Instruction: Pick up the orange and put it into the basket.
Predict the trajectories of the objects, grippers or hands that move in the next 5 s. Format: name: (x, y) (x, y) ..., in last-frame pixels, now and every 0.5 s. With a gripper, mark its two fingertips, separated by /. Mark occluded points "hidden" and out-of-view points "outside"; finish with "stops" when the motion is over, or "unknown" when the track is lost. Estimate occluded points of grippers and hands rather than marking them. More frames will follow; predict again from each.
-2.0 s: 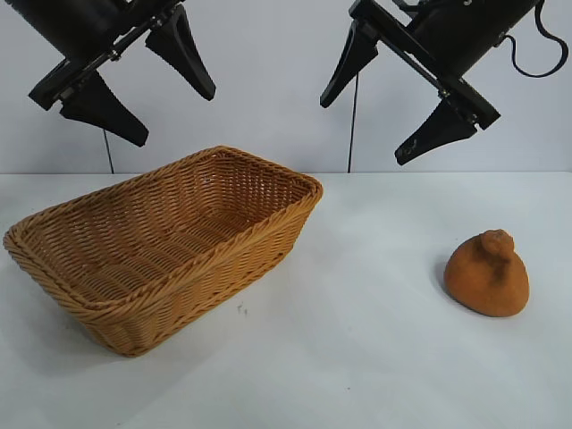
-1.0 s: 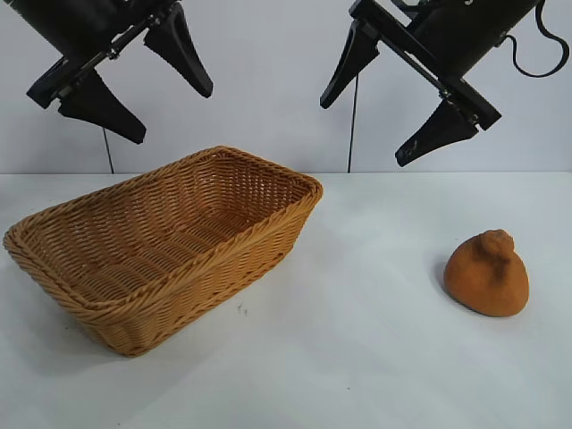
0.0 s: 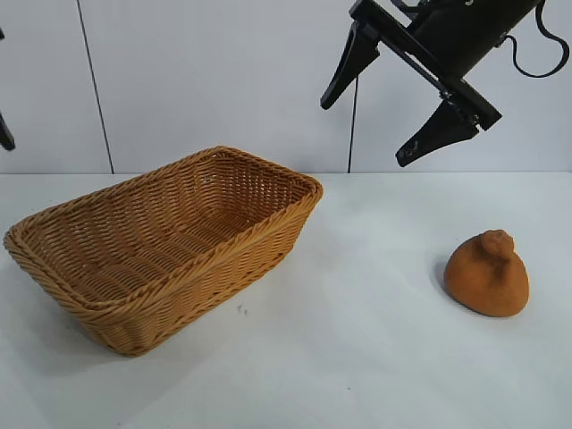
brown wicker basket: (164, 248) (164, 248) (164, 248) (169, 240) (197, 201) (220, 212) (227, 247) (230, 257) stops
robot's left gripper: outside outside/(44, 248) (23, 337)/(77, 297) (57, 313)/(65, 307) (89, 214)/(97, 212) (103, 231)/(110, 229) (114, 258)/(121, 256) (91, 245)/(144, 228) (30, 159)/(88, 155) outside outside

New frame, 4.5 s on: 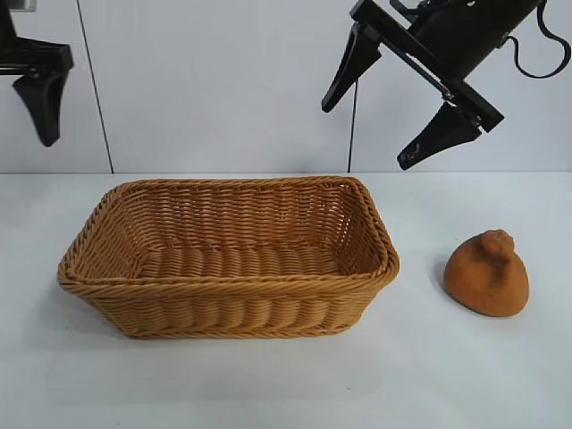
orange with knobby top: (486, 274) (486, 274) (486, 274) (486, 274) (486, 274) (486, 274) (486, 274) (488, 264) (495, 237) (501, 209) (485, 169)
robot's right gripper: (339, 127)/(386, 161) (339, 129)/(386, 162) (339, 129)/(387, 163) (339, 130)/(387, 163) (357, 149)/(408, 178) (439, 151)/(496, 155) (492, 150)/(552, 153) (479, 233)/(538, 238) (473, 279)/(523, 282) (502, 241)/(506, 242) (479, 113)/(482, 113)

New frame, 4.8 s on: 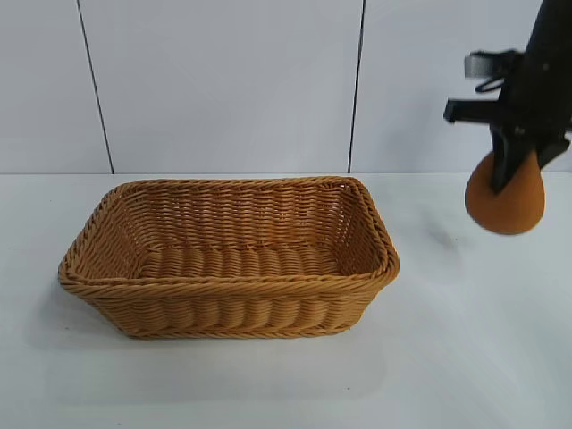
orange with knobby top: (505, 190) (442, 125) (326, 155) (244, 199) (246, 223) (248, 247) (249, 263) stops
robot's right gripper: (497, 122)/(500, 122) (380, 124)/(383, 124) (246, 175)/(250, 174) (233, 248)/(242, 246) (224, 196)/(277, 183) (261, 109)/(313, 104) (434, 91)/(485, 91) (495, 115)/(550, 119) outside outside outside

